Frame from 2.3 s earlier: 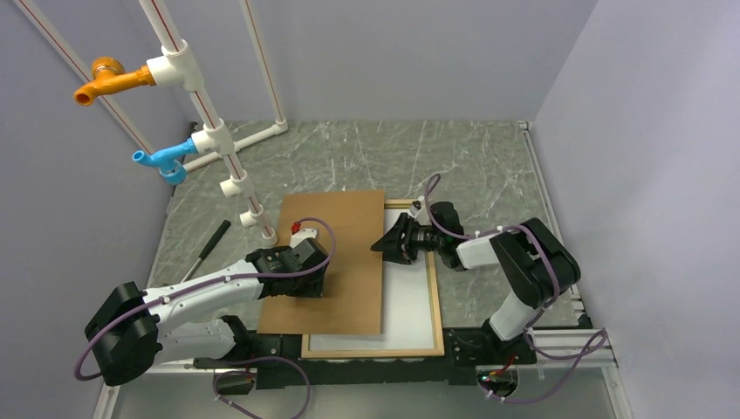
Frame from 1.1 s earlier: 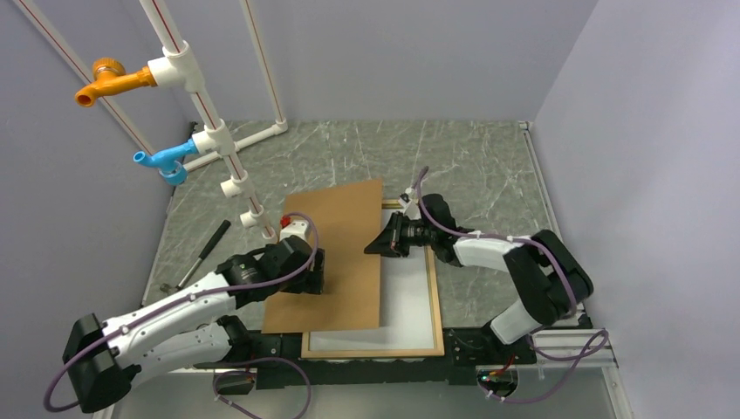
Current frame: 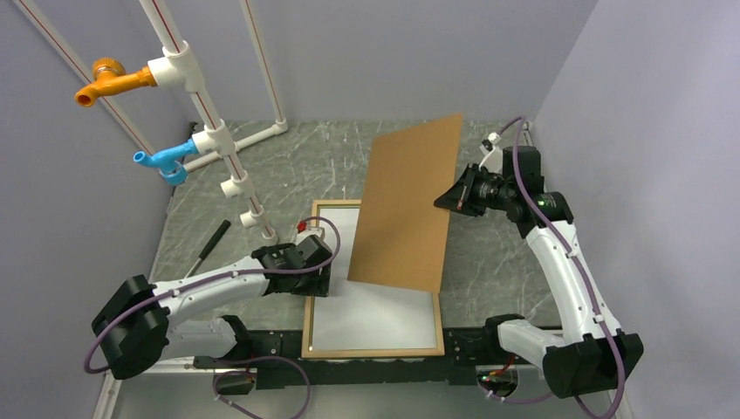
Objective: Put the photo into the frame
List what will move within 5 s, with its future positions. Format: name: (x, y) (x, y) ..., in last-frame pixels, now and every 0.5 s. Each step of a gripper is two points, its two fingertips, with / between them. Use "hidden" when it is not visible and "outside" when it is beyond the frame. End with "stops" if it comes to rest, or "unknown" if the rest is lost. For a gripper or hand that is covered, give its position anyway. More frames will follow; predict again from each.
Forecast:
brown backing board: (404, 206) (401, 209) (403, 230) (404, 225) stops
wooden picture frame with white photo: (372, 275) (372, 275) (376, 274) (378, 273) (379, 272) (381, 271) (383, 269) (383, 268) (379, 268) (386, 262) (383, 257)
robot's left gripper: (299, 287)/(324, 290) (305, 290)/(328, 292) (312, 290)/(325, 290) (312, 285)/(335, 284) (309, 281)/(332, 275) (315, 286)/(335, 279) (322, 280)/(338, 274) (319, 285)/(323, 283) (315, 289)/(320, 286) (322, 276)/(327, 273) (318, 273)/(322, 270)
robot's right gripper: (436, 202)/(437, 202) (437, 206)/(437, 206) (438, 224)/(439, 225) (436, 221)/(437, 222) (435, 204)/(436, 204) stops

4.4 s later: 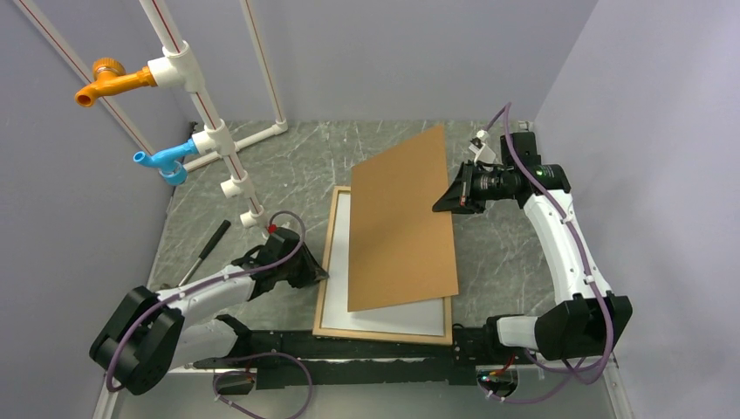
brown backing board: (400, 221) (402, 219) (402, 219) (399, 217) (393, 219) (388, 226) (397, 223) (416, 215) (412, 207) (408, 205) (393, 204)
robot's left gripper: (322, 277)/(326, 274) (318, 273)/(323, 270) (318, 269)/(328, 264) (310, 272)/(327, 262) (308, 277)/(320, 271) (310, 279)/(319, 275) (303, 277)/(320, 271) (299, 252)/(324, 246) (301, 254)/(327, 248) (318, 231)/(341, 226) (331, 220)/(351, 211)
robot's right gripper: (434, 207)/(434, 208) (436, 207)/(437, 207) (436, 207)/(436, 207) (433, 203)/(434, 204) (427, 199)/(427, 199) (421, 212)/(421, 212) (426, 198)/(426, 198) (441, 194)/(442, 194) (427, 184)/(428, 184) (402, 184)/(418, 186) (377, 184)/(396, 188)

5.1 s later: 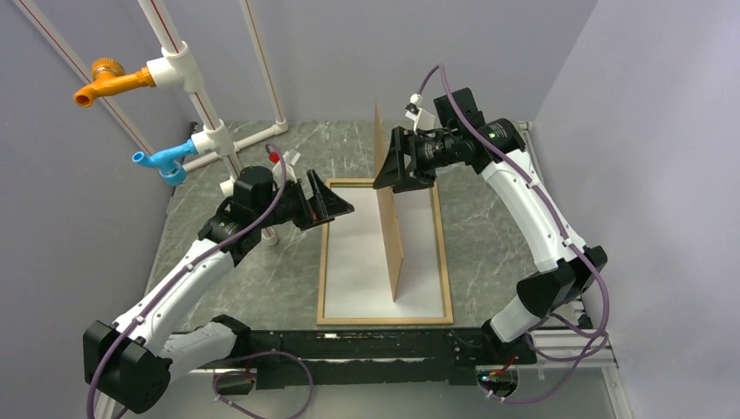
brown backing board: (388, 204) (360, 213) (362, 219) (368, 219) (368, 209) (373, 206) (380, 205) (382, 201) (384, 196) (384, 197) (384, 206)
robot's left gripper: (334, 217)/(352, 208) (339, 208)/(355, 200) (332, 216)/(343, 211) (334, 217)/(334, 217) (327, 215)/(327, 215) (323, 219)/(323, 219) (327, 217)/(327, 217) (326, 214)/(326, 214) (324, 214)/(324, 214) (321, 217)/(325, 212) (306, 228)/(322, 220)
robot's right gripper: (375, 184)/(393, 189) (385, 174)/(399, 182) (394, 177)/(407, 186) (407, 188)/(424, 200) (440, 201)/(457, 218) (442, 201)/(449, 216) (438, 194)/(440, 205) (438, 182)/(437, 188) (435, 178)/(434, 181) (429, 183)/(429, 184) (427, 188)/(427, 188)

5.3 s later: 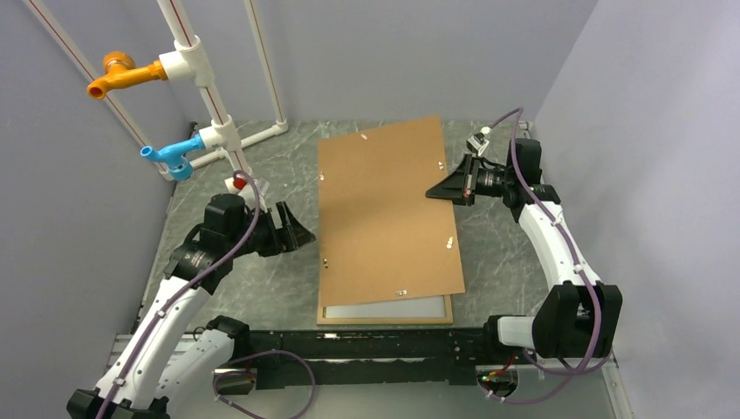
brown backing board: (387, 211) (393, 224) (398, 236) (396, 238) (390, 238) (384, 238) stops
robot's left gripper: (291, 241)/(313, 236) (297, 272)/(317, 268) (309, 282)/(322, 281) (319, 282)/(324, 282) (319, 282)/(324, 282) (319, 282)/(324, 282) (318, 282)/(323, 282) (318, 282)/(322, 282) (318, 282)/(322, 282) (318, 282)/(322, 282) (310, 283)/(323, 282)
robot's right gripper: (427, 193)/(427, 193) (431, 204)/(431, 204) (432, 214)/(432, 214) (428, 218)/(429, 218) (422, 219)/(422, 219) (414, 220)/(415, 220) stops

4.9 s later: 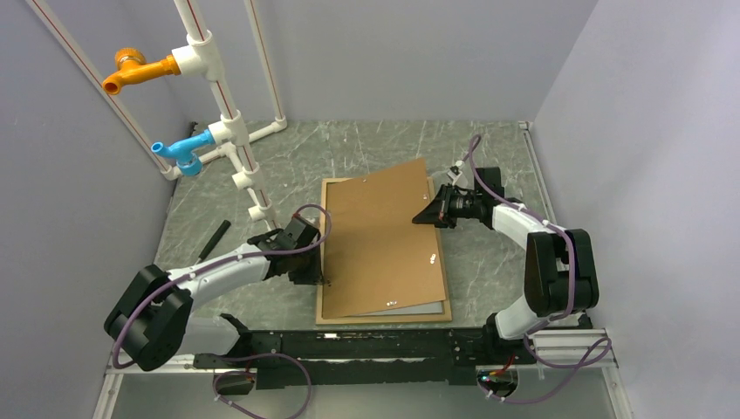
robot's left gripper: (315, 282)/(323, 282) (306, 285)/(318, 284) (314, 284)/(320, 283) (317, 283)/(321, 283) (317, 283)/(320, 283) (317, 283)/(320, 283) (314, 283)/(320, 282) (308, 279)/(324, 278) (303, 269)/(329, 268) (302, 268)/(330, 267) (303, 275)/(331, 274)
robot's right gripper: (413, 220)/(413, 220) (412, 218)/(413, 218) (413, 215)/(413, 215) (413, 224)/(413, 224) (411, 231)/(419, 237) (406, 228)/(422, 237) (403, 229)/(425, 237) (406, 230)/(433, 235) (414, 233)/(444, 236) (423, 226)/(455, 228) (435, 243)/(466, 250)

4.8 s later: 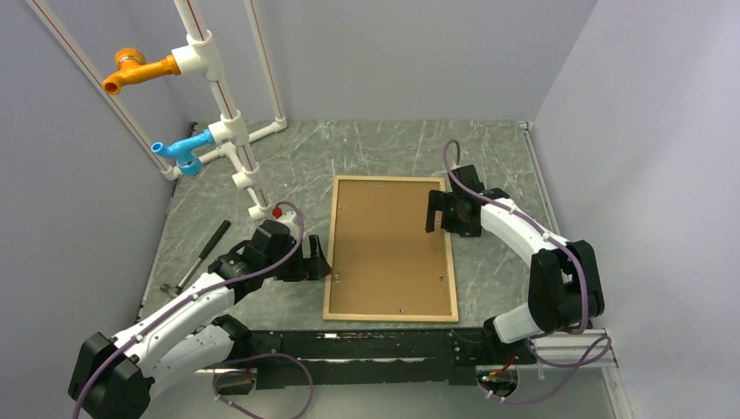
brown backing board: (390, 245) (390, 245) (386, 245) (386, 245) (386, 245) (386, 245) (385, 245) (383, 245) (376, 244) stops
wooden picture frame with white photo: (390, 247) (390, 247) (386, 245) (386, 245) (386, 245) (386, 245) (385, 245) (383, 245) (376, 245) stops
robot's left gripper: (302, 271)/(330, 270) (305, 284)/(334, 282) (312, 282)/(337, 280) (321, 277)/(339, 277) (324, 278)/(331, 278) (324, 278)/(331, 278) (322, 277)/(329, 277) (307, 274)/(337, 280) stops
robot's right gripper: (429, 230)/(460, 234) (429, 249)/(459, 257) (416, 245)/(446, 250) (416, 245)/(446, 250) (416, 245)/(446, 250) (416, 245)/(446, 250) (415, 245)/(445, 250) (415, 246)/(444, 250) (403, 248)/(433, 249) (409, 261)/(440, 263) (416, 268)/(442, 270)

